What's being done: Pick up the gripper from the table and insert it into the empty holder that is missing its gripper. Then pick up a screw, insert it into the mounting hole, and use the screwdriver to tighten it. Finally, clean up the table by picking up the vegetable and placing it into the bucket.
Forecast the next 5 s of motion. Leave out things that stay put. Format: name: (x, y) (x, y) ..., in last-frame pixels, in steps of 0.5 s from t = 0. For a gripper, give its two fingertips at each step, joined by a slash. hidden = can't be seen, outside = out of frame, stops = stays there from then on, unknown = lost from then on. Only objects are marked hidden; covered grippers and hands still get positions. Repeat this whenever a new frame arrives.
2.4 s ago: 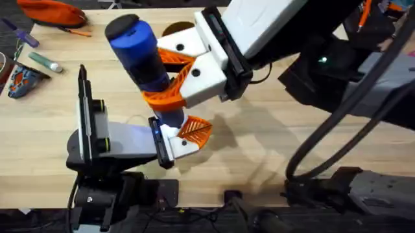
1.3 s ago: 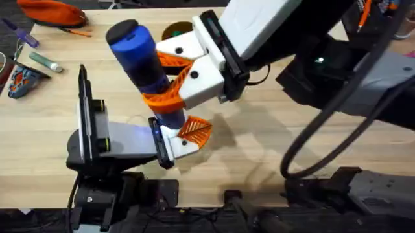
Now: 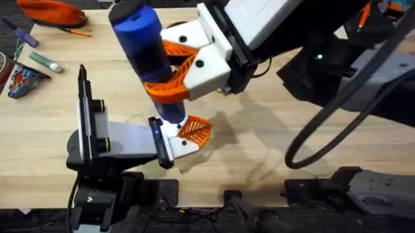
blue electric screwdriver: (150, 65) (152, 68) (154, 71) (153, 73) (152, 75) (151, 76) (152, 78) (151, 78) (157, 61) (162, 44) (232, 25)
right gripper: (145, 85)/(139, 55) (148, 88)/(141, 58) (152, 93)/(144, 61) (150, 94)/(142, 63) (148, 96)/(140, 64) (147, 97)/(139, 66) (147, 98)/(139, 67) (147, 98)/(139, 68) (146, 67)/(141, 40) (145, 36)/(143, 13) (212, 13)/(218, 4)

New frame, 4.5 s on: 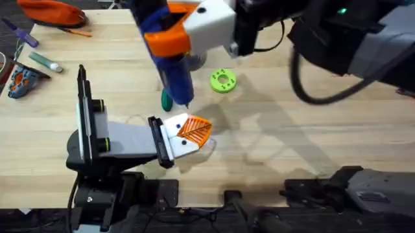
blue electric screwdriver: (162, 44) (232, 25) (277, 36) (292, 64) (291, 83) (291, 90) stops
right gripper: (145, 36)/(143, 13) (212, 13)/(218, 4) (260, 35)/(266, 21) (282, 75)/(283, 54) (282, 92)/(281, 75) (284, 100)/(278, 80) (287, 108)/(273, 79) (276, 51)/(270, 39) outside outside (301, 60)/(302, 47)

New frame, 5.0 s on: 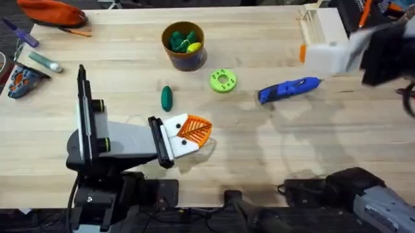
green toy cucumber: (167, 98) (167, 98) (167, 98) (167, 98) (167, 98) (167, 98) (167, 98) (167, 98) (167, 98) (164, 95) (159, 80)
left gripper: (212, 123)/(212, 126) (209, 116)/(215, 134) (200, 101)/(218, 138) (175, 88)/(204, 117) (132, 74)/(177, 95) (124, 77)/(169, 90) (132, 86)/(173, 91) (140, 96)/(177, 97) (147, 102)/(182, 102) (157, 98)/(171, 99) (153, 82)/(167, 83)
right gripper: (301, 60)/(302, 47) (290, 84)/(290, 72) stops

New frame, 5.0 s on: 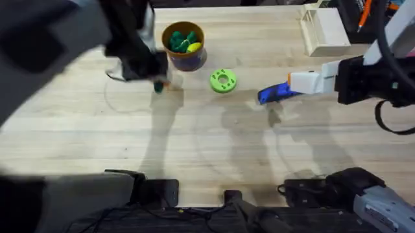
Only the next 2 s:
green toy cucumber: (159, 80) (147, 19) (169, 21) (176, 31) (171, 36)
left gripper: (153, 82)/(167, 83) (139, 20)/(155, 20) (163, 23)/(176, 23) (169, 31)/(186, 31) (160, 28)/(192, 28)

